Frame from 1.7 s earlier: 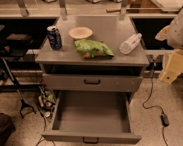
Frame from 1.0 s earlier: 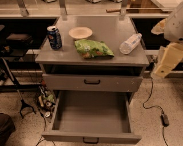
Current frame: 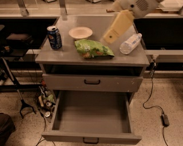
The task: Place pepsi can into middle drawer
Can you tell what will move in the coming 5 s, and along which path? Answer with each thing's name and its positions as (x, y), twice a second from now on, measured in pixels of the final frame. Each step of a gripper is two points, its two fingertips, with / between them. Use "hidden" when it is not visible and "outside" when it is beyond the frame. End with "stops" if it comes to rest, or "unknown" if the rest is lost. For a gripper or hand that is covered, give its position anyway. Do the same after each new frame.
robot gripper with tan fingers: (105, 42)/(112, 9) (93, 40)/(102, 7) (81, 39)/(92, 6) (63, 41)/(76, 10) (46, 34)/(63, 7) (37, 28)/(57, 4) (35, 29)/(56, 7) (34, 30)/(55, 10) (38, 30)/(58, 14) (41, 30)/(59, 17) (40, 31)/(58, 18)

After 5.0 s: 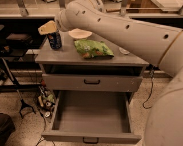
blue pepsi can: (54, 38) (54, 38) (54, 38) (54, 38) (54, 38) (54, 38) (55, 38) (58, 36) (63, 32) (71, 33) (80, 34)
robot gripper with tan fingers: (40, 31)/(58, 18) (37, 33)/(56, 19) (34, 35)/(54, 20) (32, 37)/(53, 21) (34, 38)/(56, 23) (39, 38)/(57, 26) (44, 36)/(58, 28) (49, 33)/(60, 28) (55, 29)/(63, 23) (64, 30)/(71, 24) (73, 31)/(79, 25)

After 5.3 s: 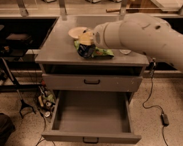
blue pepsi can: (87, 43) (92, 57) (88, 68) (79, 76) (70, 83) (65, 87) (64, 89) (65, 97) (65, 105) (65, 111) (64, 115)
robot gripper with tan fingers: (80, 39)/(86, 33) (85, 54)/(90, 48) (80, 66)/(86, 59) (71, 77)/(77, 70) (63, 84)/(70, 77) (58, 88)/(65, 81) (56, 90)/(64, 83) (58, 99)/(65, 92) (59, 107)/(66, 100) (59, 113)/(65, 106) (58, 117)/(65, 110)

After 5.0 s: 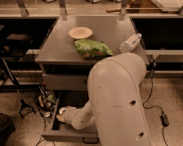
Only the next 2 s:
blue pepsi can: (64, 115) (66, 114) (68, 114) (69, 114) (70, 116)
robot gripper with tan fingers: (58, 117)/(65, 110) (60, 116)/(67, 109) (61, 115)/(69, 108) (61, 115)/(72, 107) (59, 118)/(78, 104)

